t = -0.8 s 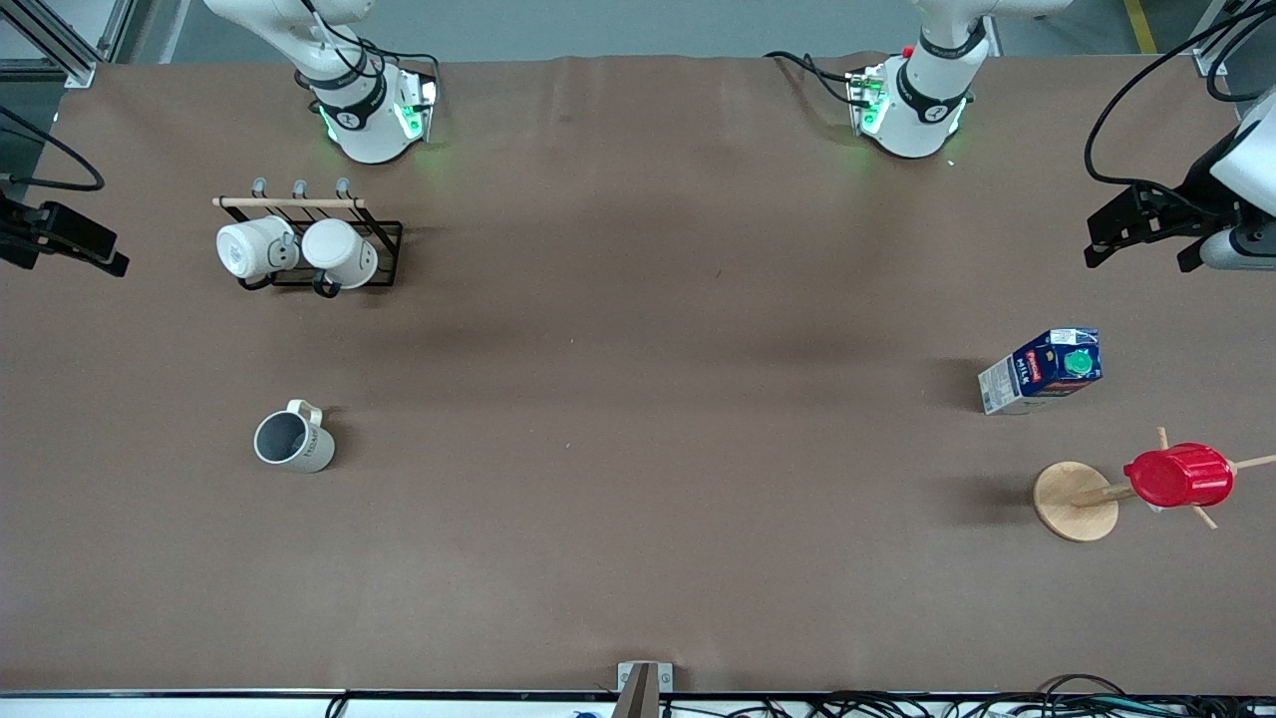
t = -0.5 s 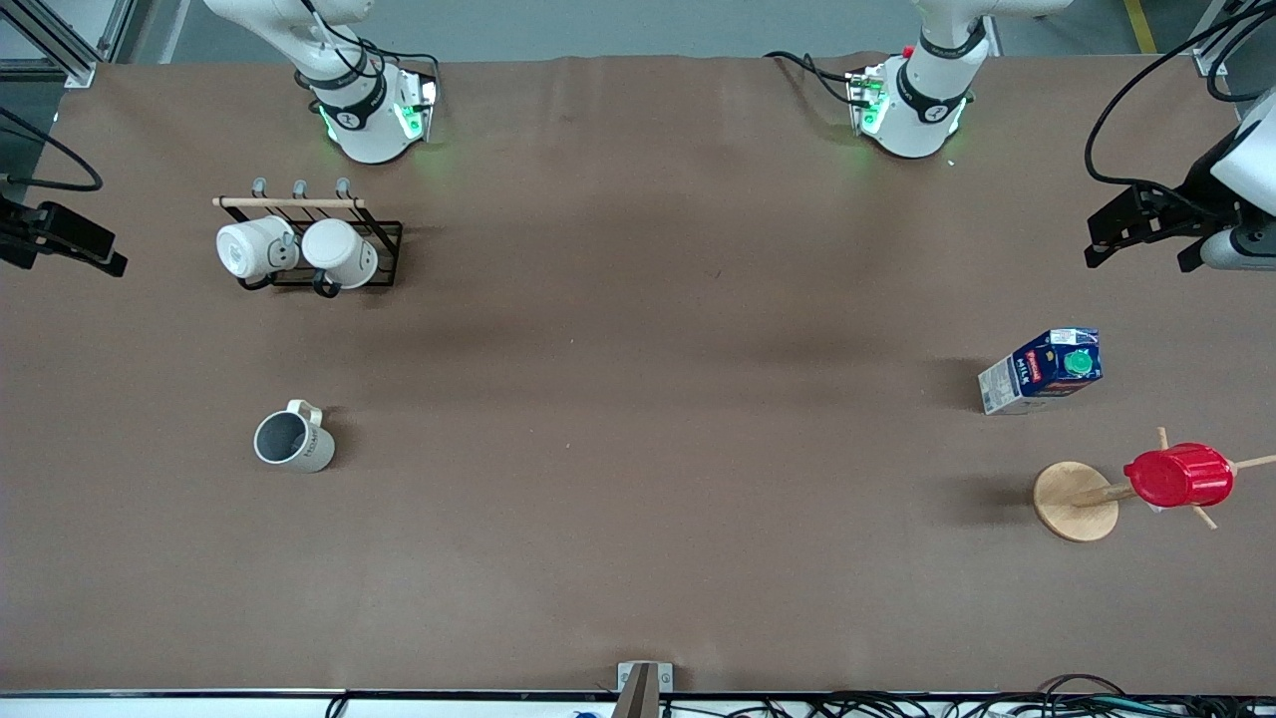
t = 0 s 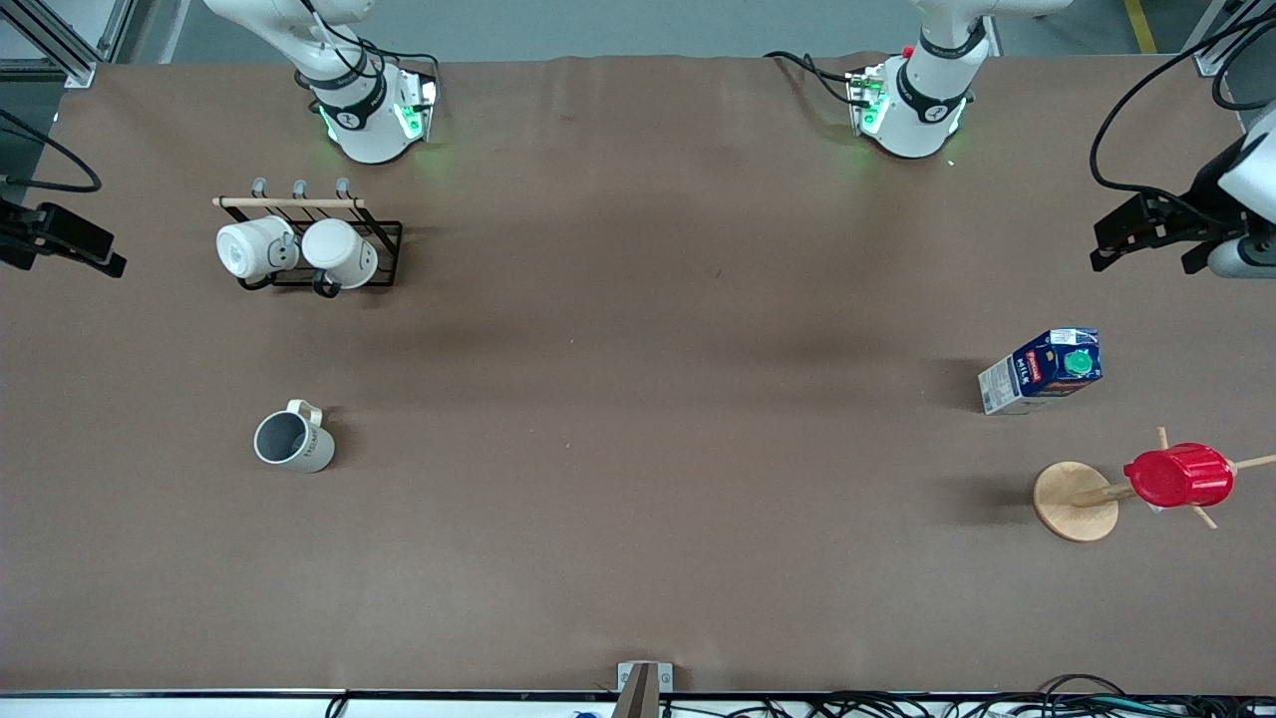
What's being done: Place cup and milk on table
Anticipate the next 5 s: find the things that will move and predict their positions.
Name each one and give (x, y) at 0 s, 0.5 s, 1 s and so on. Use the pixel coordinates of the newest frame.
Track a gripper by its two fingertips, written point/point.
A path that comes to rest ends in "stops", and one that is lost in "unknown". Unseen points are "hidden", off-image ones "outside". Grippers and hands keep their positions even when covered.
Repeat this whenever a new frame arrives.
grey-white mug: (293, 439) (293, 439) (293, 439) (293, 439) (293, 439) (358, 420) (426, 400) (563, 360) (636, 346) stops
blue and white milk carton: (1039, 371) (1039, 371) (1039, 371) (1039, 371) (1039, 371) (1039, 371) (1039, 371) (1041, 375) (1004, 380) (895, 374) (823, 359)
robot's left gripper: (1097, 266)/(1182, 268) (1114, 323)/(1190, 317) (1080, 358)/(1147, 351) (1055, 378)/(1118, 372) (1049, 382)/(1109, 376) (1046, 379)/(1105, 374) (1038, 374)/(1095, 368) (1048, 376)/(1083, 372) (1025, 375)/(1063, 377) (872, 347)/(908, 358) (755, 329)/(790, 337)
robot's right gripper: (35, 263)/(119, 269) (99, 380)/(170, 386) (197, 435)/(256, 436) (233, 437)/(288, 435) (257, 438)/(284, 438) (265, 440)/(267, 441) (380, 401)/(382, 402) (556, 343)/(558, 343) (613, 343)/(616, 344) (606, 338)/(635, 342) (468, 346)/(529, 359)

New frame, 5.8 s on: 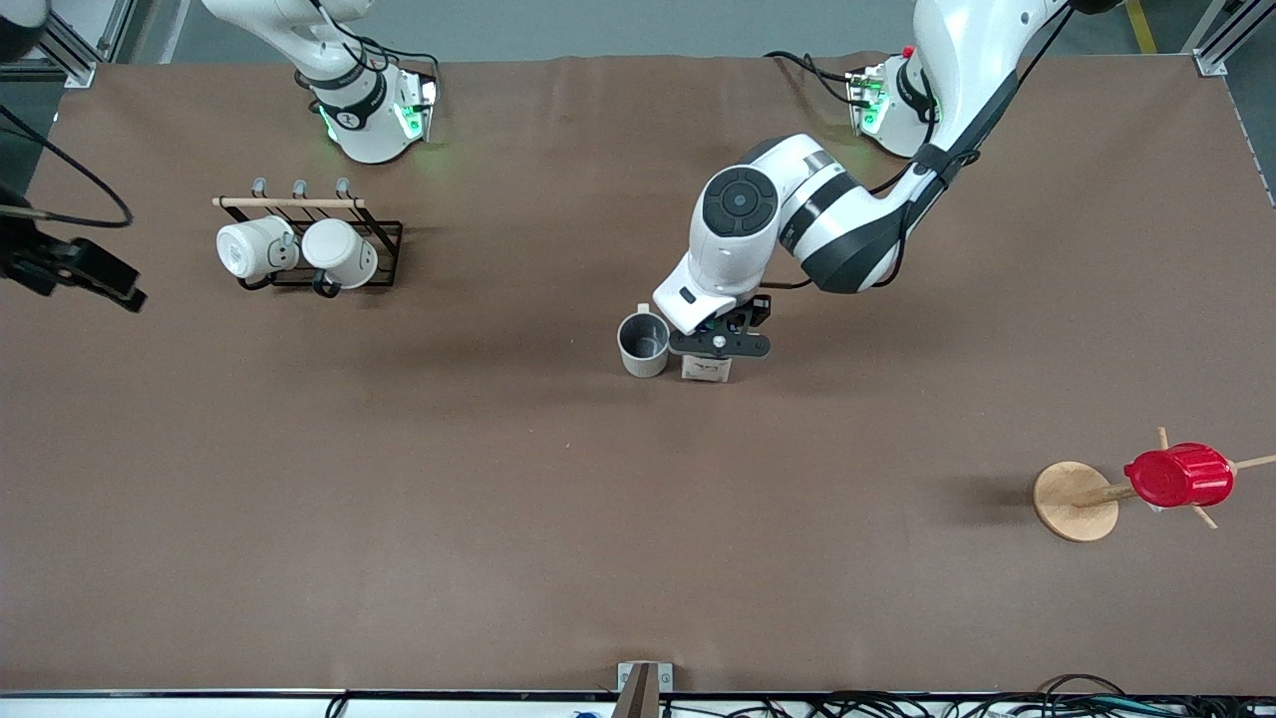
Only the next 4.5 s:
robot's left gripper: (696, 324)/(728, 326) (698, 320)/(730, 322) (696, 325)/(727, 327) (693, 325)/(725, 328) (680, 326)/(738, 329) (729, 334)/(794, 333) (863, 337)/(935, 339) (1000, 316)/(1080, 322) (1048, 263)/(1137, 271) (1055, 259)/(1141, 266)
robot's right gripper: (58, 289)/(139, 304) (22, 255)/(99, 267) (40, 263)/(119, 272) stops

